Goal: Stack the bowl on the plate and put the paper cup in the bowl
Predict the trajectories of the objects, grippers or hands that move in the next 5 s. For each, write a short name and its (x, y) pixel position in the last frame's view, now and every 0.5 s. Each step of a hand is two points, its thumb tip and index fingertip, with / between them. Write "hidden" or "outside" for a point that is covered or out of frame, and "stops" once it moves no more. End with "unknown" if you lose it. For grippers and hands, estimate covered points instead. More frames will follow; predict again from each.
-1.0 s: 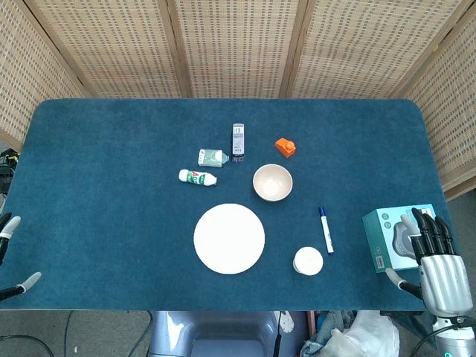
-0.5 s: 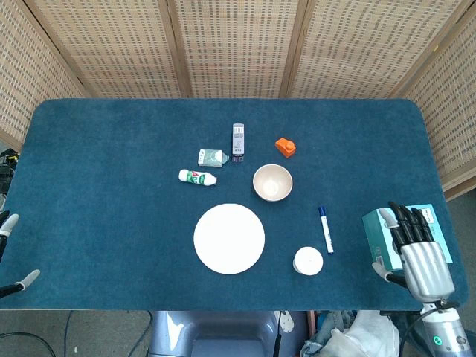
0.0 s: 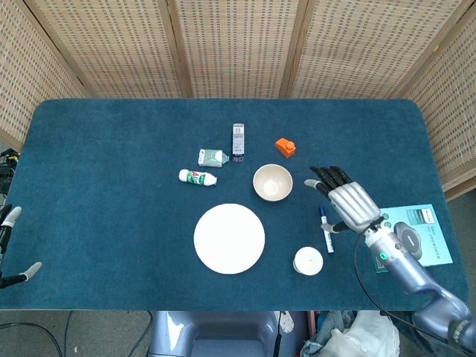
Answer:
beige bowl: (272, 182) (272, 182) (272, 182) (271, 182) (257, 178) (227, 210) (217, 233) (225, 235) (231, 234) stops
left robot hand: (40, 264)/(20, 208) (42, 260)/(24, 205) (40, 258)/(20, 201) (42, 257)/(23, 200) (42, 256)/(23, 199) (44, 258)/(25, 202) (42, 259)/(22, 202) (44, 260)/(25, 203) (45, 261)/(27, 204) (47, 263)/(30, 206) (49, 265)/(33, 208)
right robot hand: (322, 226)/(306, 182) (285, 215)/(269, 184) (278, 212)/(267, 188) (271, 202)/(268, 191) (264, 199)/(263, 188) (242, 231)/(239, 221) (233, 249)/(227, 240) (242, 252)/(234, 244) (250, 251)/(230, 235) (284, 261)/(257, 233) (325, 278)/(299, 248)

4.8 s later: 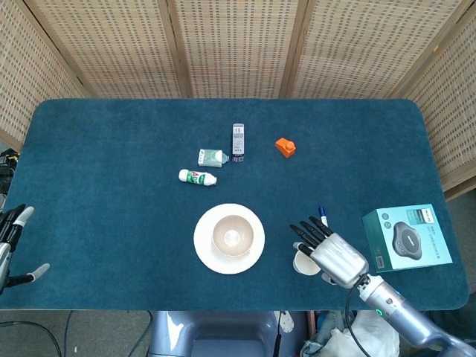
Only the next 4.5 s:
white paper cup: (308, 261) (308, 261) (308, 261) (306, 262) (300, 259) (265, 243) (240, 236) (234, 235) (235, 235) (232, 234)
right robot hand: (323, 276)/(295, 245) (329, 280)/(306, 254) (328, 282)/(310, 260) (318, 279)/(306, 261) (311, 274)/(301, 259) (275, 258)/(263, 243) (250, 250)/(237, 236) (244, 248)/(231, 235) (246, 249)/(233, 236) (245, 249)/(227, 234)

